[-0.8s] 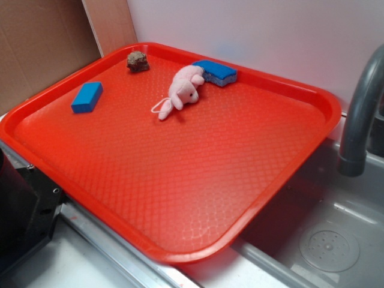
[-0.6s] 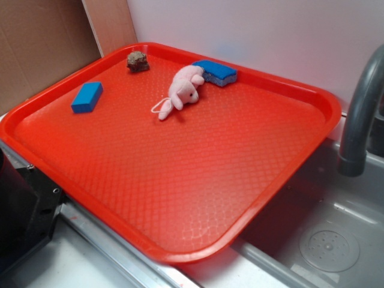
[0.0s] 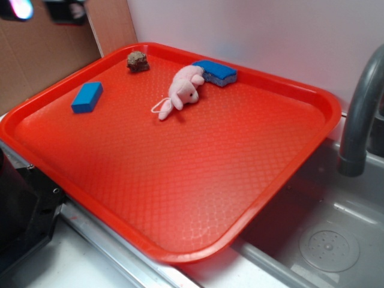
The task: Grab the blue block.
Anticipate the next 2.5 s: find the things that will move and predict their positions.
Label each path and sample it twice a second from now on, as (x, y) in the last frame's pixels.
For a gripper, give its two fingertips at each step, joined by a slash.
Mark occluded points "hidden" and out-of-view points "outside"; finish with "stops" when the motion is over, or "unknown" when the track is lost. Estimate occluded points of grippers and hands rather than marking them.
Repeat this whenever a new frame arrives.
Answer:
blue rectangular block: (87, 97) (87, 97) (84, 98) (74, 101) (49, 61) (75, 13)
robot's right gripper: (29, 25)/(71, 28) (64, 61)/(105, 56) (61, 100)/(97, 101) (61, 106)/(89, 109) (20, 85)/(46, 92) (78, 14)/(106, 23)

